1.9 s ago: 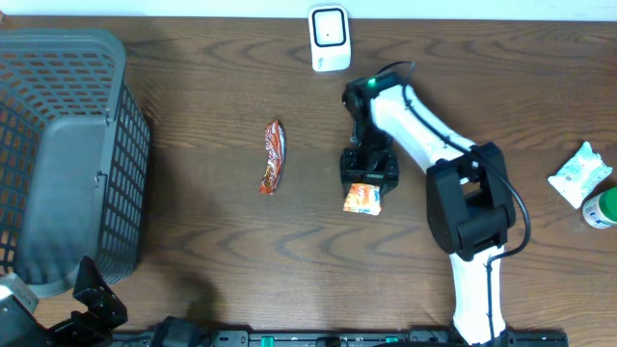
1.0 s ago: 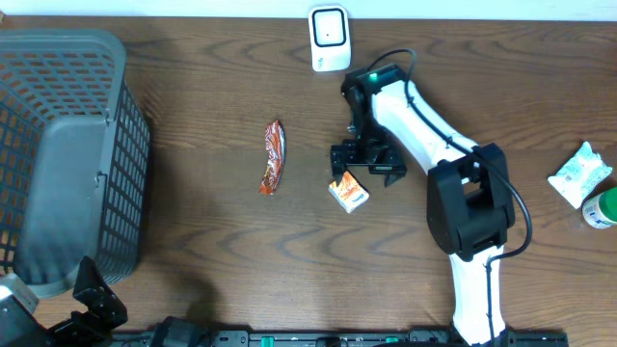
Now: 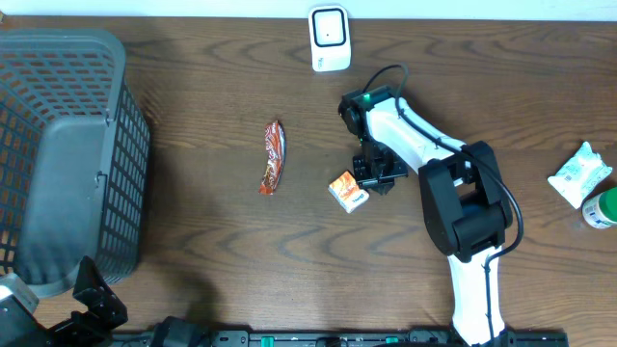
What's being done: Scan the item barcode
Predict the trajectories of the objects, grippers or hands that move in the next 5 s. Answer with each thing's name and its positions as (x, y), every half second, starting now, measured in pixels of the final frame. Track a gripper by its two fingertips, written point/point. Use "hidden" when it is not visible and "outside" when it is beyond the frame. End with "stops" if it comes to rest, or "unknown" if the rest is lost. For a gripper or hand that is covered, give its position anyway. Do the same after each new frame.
small orange and white packet: (348, 192) (340, 191) (332, 190) (328, 189) (326, 188) (326, 188) (331, 196) (343, 197) (350, 179) (343, 157) hidden
robot's right gripper: (385, 192)/(385, 192) (343, 209)/(343, 209) (312, 200)/(356, 194) (312, 179)/(352, 160) (303, 197)/(340, 175) (306, 201)/(337, 173) (320, 203)/(340, 182) (322, 205)/(347, 199) (341, 191)/(361, 194) (324, 109)/(346, 108) (313, 18)/(336, 13)

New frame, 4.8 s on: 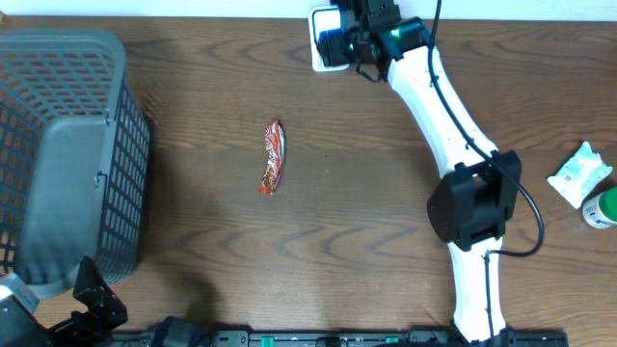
robot's right gripper: (319, 45)/(344, 40) (313, 22)/(332, 18) (324, 25)/(342, 21) (412, 26)/(438, 24) (563, 70)/(589, 82) outside (615, 101)/outside (385, 91)/(424, 103) (276, 163)/(318, 156) (255, 181)/(291, 176) (272, 177)/(272, 177)

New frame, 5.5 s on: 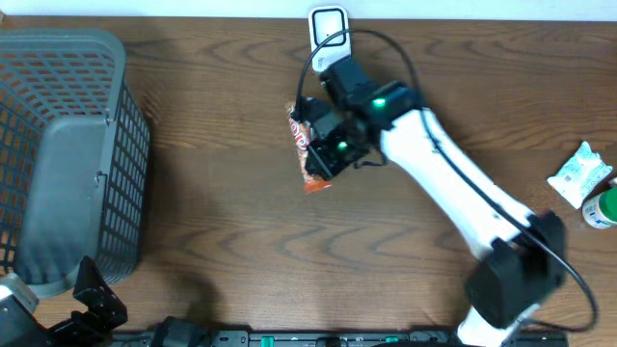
long red candy bar: (308, 147) (378, 145) (383, 179) (383, 179) (383, 179) (376, 194) (364, 204) (363, 214) (363, 220) stops
robot's right gripper: (308, 170)/(308, 170) (389, 163)/(389, 163) (382, 206)/(397, 188) (346, 210)/(355, 202) (401, 148)/(401, 148) (388, 173)/(388, 173) (363, 170)/(363, 170) (348, 179)/(348, 179) (328, 204)/(351, 197) (355, 200)/(389, 182) (354, 220)/(380, 200)

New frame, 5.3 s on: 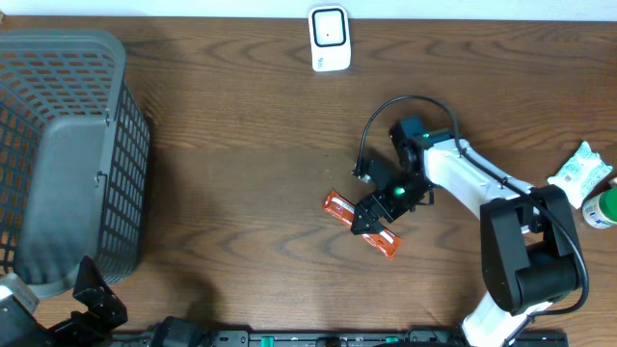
long red candy bar: (362, 224) (345, 237) (333, 237) (332, 236) (332, 240) (332, 240) (334, 239) (343, 248) (342, 188) (345, 183) (348, 181)
robot's right gripper: (354, 232)/(380, 213) (355, 255)/(360, 251) (350, 242)/(353, 241) (352, 203)/(366, 201) (315, 205)/(334, 199) (326, 225)/(363, 221) (325, 241)/(345, 238) (344, 254)/(344, 254) (336, 192)/(355, 181) (349, 177)/(380, 166) (332, 213)/(369, 185)

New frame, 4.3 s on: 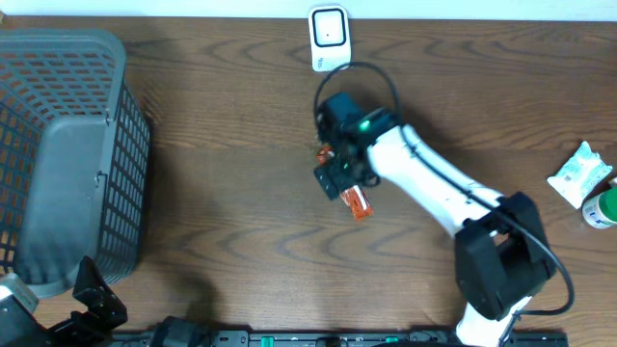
long red candy bar: (345, 183) (345, 183) (352, 177) (359, 171) (364, 167) (362, 170) (361, 173) (353, 180) (351, 181) hidden (349, 200)
robot's right gripper: (329, 191)/(366, 171) (331, 196)/(370, 172) (340, 209)/(373, 180) (357, 195)/(371, 173) (378, 182)/(378, 182) (348, 198)/(348, 198) (341, 217)/(373, 186) (343, 193)/(367, 167) (345, 193)/(365, 175) (369, 188)/(372, 185) (371, 209)/(371, 209)

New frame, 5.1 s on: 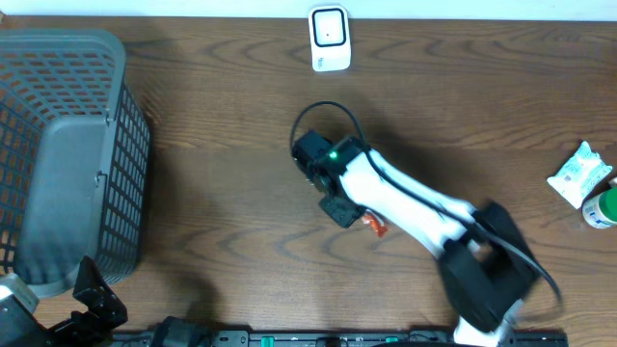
long red candy bar: (349, 200) hidden (300, 162) (292, 121) (298, 59) (307, 31) (316, 35) (326, 44) (321, 40) (340, 54) (438, 113)
robot's right gripper: (359, 209)/(359, 209) (333, 166)/(333, 166) (305, 170)/(305, 170) (293, 119)/(293, 119) (307, 49)/(307, 49) (298, 23)/(298, 23) (331, 22)/(331, 22) (322, 41)/(322, 41) (315, 37)/(315, 37) (337, 56)/(337, 56) (470, 126)/(470, 126)

